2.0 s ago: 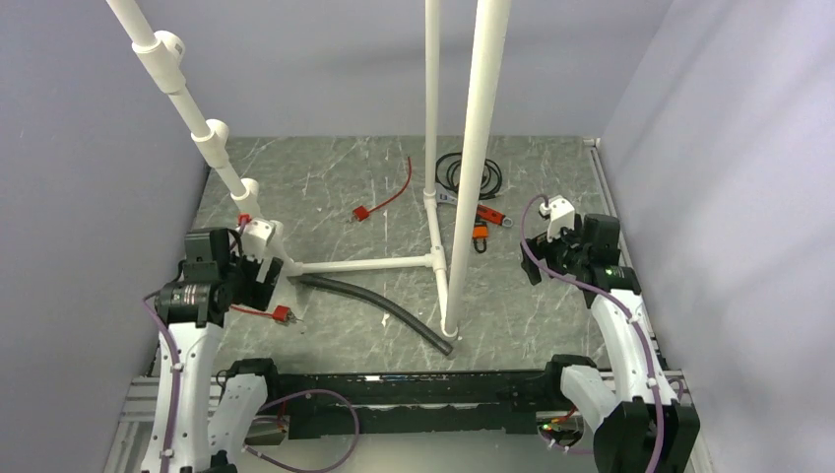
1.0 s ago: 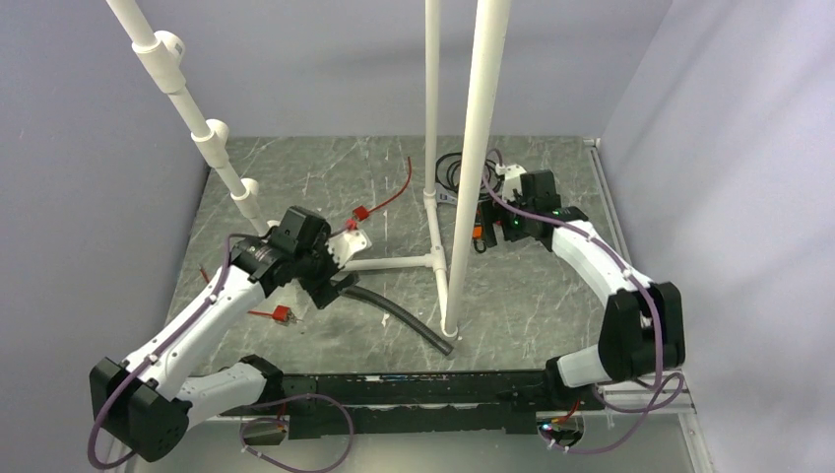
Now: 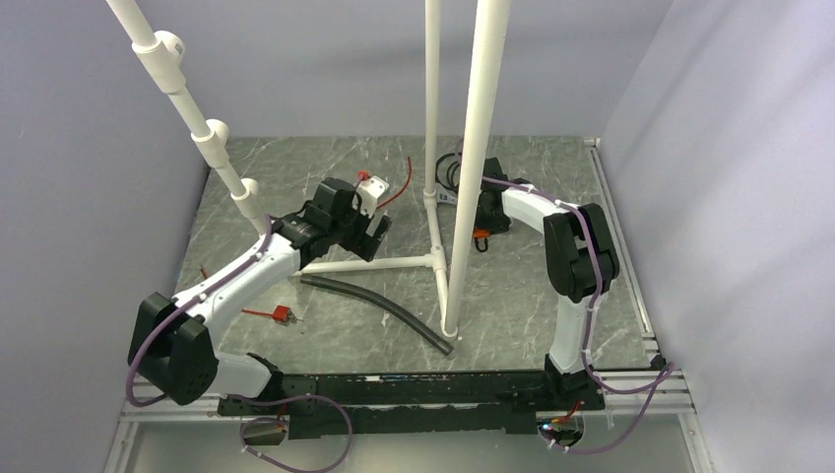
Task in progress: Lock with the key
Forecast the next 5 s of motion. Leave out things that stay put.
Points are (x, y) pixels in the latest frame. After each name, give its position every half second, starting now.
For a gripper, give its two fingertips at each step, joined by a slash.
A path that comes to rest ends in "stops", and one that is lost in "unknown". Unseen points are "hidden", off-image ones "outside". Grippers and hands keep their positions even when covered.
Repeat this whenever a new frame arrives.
orange padlock: (480, 236) (478, 238) (464, 211) hidden (451, 205) (446, 205) (428, 218) (432, 226) (437, 235) (442, 240) (441, 240)
black-headed keys: hidden hidden hidden hidden hidden hidden (441, 208) (447, 220) (454, 233) hidden hidden
robot's left gripper: (347, 223)/(378, 244) (365, 219)/(393, 240) (397, 217)/(419, 234) (422, 211)/(445, 224) (439, 212)/(448, 217) (440, 216)/(440, 216) (417, 226)/(417, 226) (424, 227)/(424, 227) (425, 240)/(425, 240) (428, 244)/(428, 244) (425, 225)/(425, 248)
robot's right gripper: (468, 231)/(491, 232) (469, 231)/(484, 234) (459, 189)/(472, 197) (453, 192)/(464, 202) (448, 197)/(459, 208) (440, 191)/(461, 213) (472, 196)/(495, 208) (472, 233)/(482, 205) (457, 258)/(454, 224) (447, 258)/(443, 238) (444, 246)/(443, 239)

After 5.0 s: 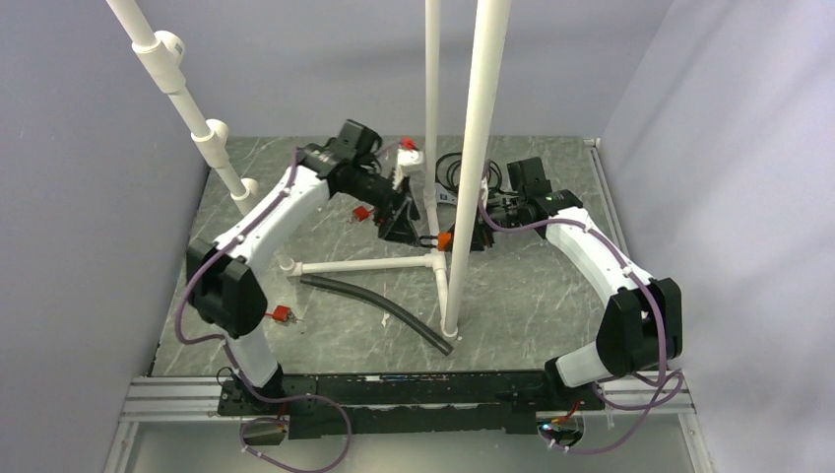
orange padlock: (441, 240) (434, 218) (431, 219) (429, 221) (429, 218) (428, 217) (425, 213) (427, 215) (429, 220) stops
robot's left gripper: (418, 218)/(420, 242) (413, 201)/(417, 222) (417, 216)/(417, 216) (413, 219)/(413, 219) (414, 216)/(414, 216) (413, 210)/(414, 216) (406, 205)/(407, 216) (410, 211)/(410, 211) (417, 218)/(417, 218) stops
robot's right gripper: (444, 245)/(444, 238) (437, 222)/(438, 216) (436, 228)/(435, 213) (438, 241)/(436, 214) (432, 238)/(431, 220) (429, 232)/(429, 225) (427, 229)/(426, 222) (427, 231)/(426, 224) (428, 237)/(427, 230) stops

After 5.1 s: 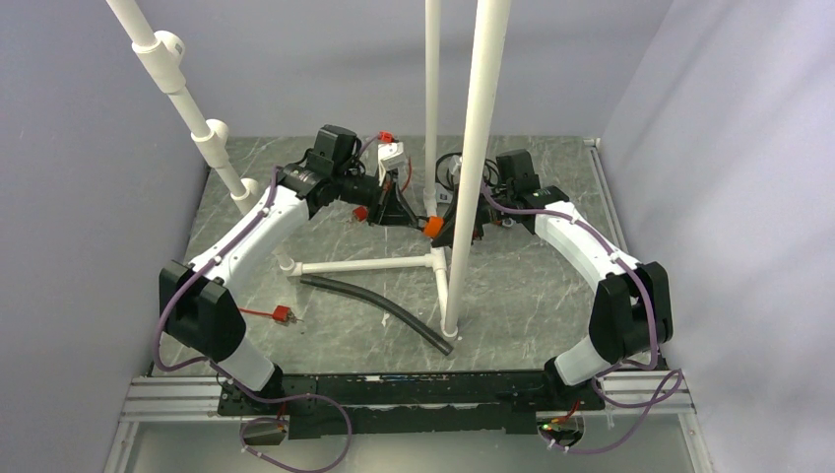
orange padlock: (431, 226) (428, 225) (426, 223) (423, 221) (417, 212) (410, 210) (409, 213) (409, 215) (416, 218) (427, 224) (430, 229)
black-headed keys: hidden hidden hidden (449, 232) (473, 231) (515, 215) (557, 193) (580, 183) stops
robot's left gripper: (418, 224)/(419, 224) (422, 224)/(422, 226) (418, 223)/(418, 223) (417, 222)/(417, 222) (409, 215)/(409, 216) (402, 209)/(402, 210) (402, 213)/(402, 213) (401, 216)/(401, 216) (409, 220)/(409, 220) (421, 224)/(421, 224) (426, 230)/(426, 230)
robot's right gripper: (430, 242)/(429, 236) (427, 240)/(426, 234) (438, 241)/(435, 222) (444, 228)/(444, 222) (461, 223)/(461, 222) (533, 197)/(534, 197) (580, 163)/(581, 163) (571, 170)/(585, 168) (519, 168)/(543, 152) (450, 222)/(461, 188) (438, 245)/(441, 210)

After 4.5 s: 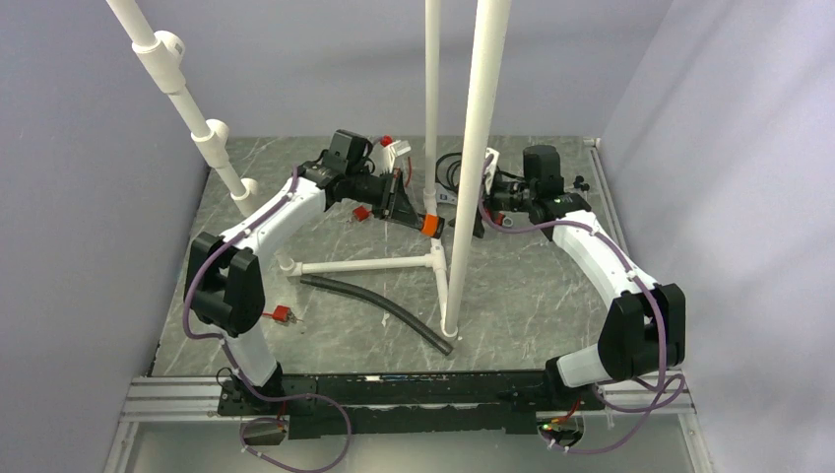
orange padlock: (428, 225) (431, 229) (435, 230) (451, 222) (467, 215) (505, 203) hidden (547, 193) stops
robot's left gripper: (422, 225)/(422, 225) (426, 231)/(426, 231) (428, 232)/(428, 232) (431, 229)/(431, 229) (422, 226)/(435, 226) (409, 205)/(423, 206) (388, 193)/(408, 198) (370, 190)/(395, 202) (360, 199)/(384, 215) (358, 202)/(377, 216) (360, 203)/(374, 215)
robot's right gripper: (448, 223)/(459, 188) (438, 246)/(441, 210) (433, 247)/(435, 215) (434, 244)/(436, 224) (450, 235)/(454, 217) (500, 218)/(511, 209) (527, 209)/(540, 205) (532, 195)/(555, 191) (531, 186)/(560, 181) (519, 171)/(547, 166) (499, 180)/(524, 177)

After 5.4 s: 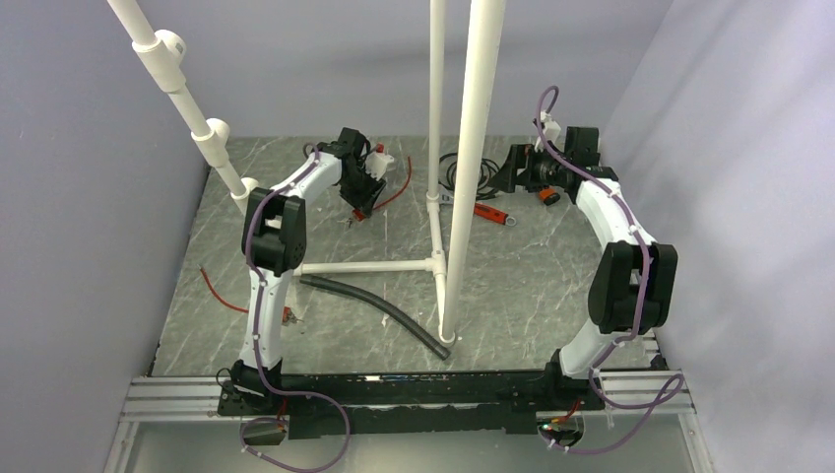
red cable lock: (381, 200) (377, 205) (382, 206) (403, 203) (413, 205) (420, 207) (426, 210) (428, 217) (427, 226) (418, 229) (410, 232)
robot's left gripper: (361, 209)/(370, 216) (361, 218)/(368, 222) (370, 217)/(379, 218) (391, 216)/(399, 217) (405, 219)/(414, 222) (393, 219)/(415, 228) (374, 186)/(389, 214) (371, 171)/(375, 191) (378, 183)/(377, 206) (379, 197)/(378, 213) (377, 207)/(377, 207)
robot's right gripper: (489, 182)/(513, 180) (470, 188)/(492, 187) (441, 194)/(460, 197) (418, 200)/(434, 209) (414, 201)/(420, 207) (419, 216)/(420, 216) (428, 211)/(429, 211) (438, 231)/(438, 230) (434, 238)/(434, 238) (431, 241)/(431, 240) (429, 244)/(431, 239)

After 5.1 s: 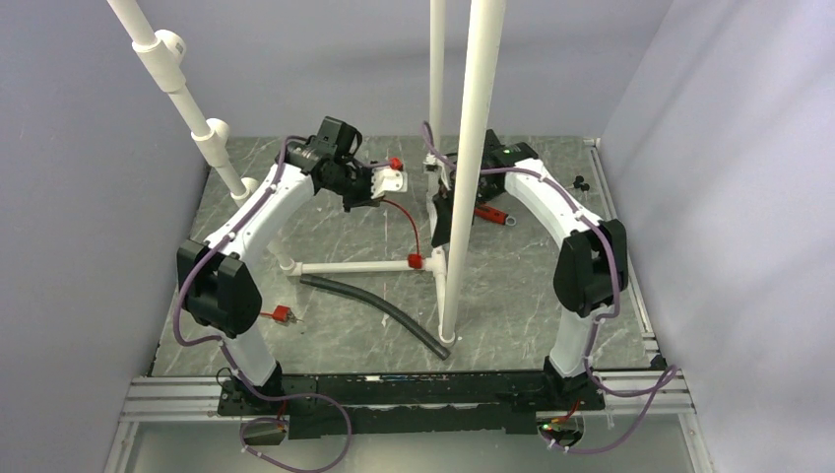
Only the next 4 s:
red cable lock: (407, 233) (412, 216) (421, 200) (427, 190) (426, 181) (429, 179) (432, 182) (431, 187) (429, 196)
robot's left gripper: (378, 204)/(378, 204) (380, 186)/(380, 186) (385, 180)/(385, 180) (389, 169)/(389, 169) (387, 166)/(387, 166) (398, 174)/(398, 174) (429, 192)/(429, 192) (431, 189)/(431, 189) (435, 186)/(435, 186)
robot's right gripper: (432, 244)/(437, 230) (443, 236)/(451, 212) (439, 235)/(444, 209) (438, 237)/(441, 216) (437, 225)/(437, 220) (430, 217)/(431, 212) (424, 220)/(425, 214) (419, 224)/(419, 218) (415, 235)/(415, 229)

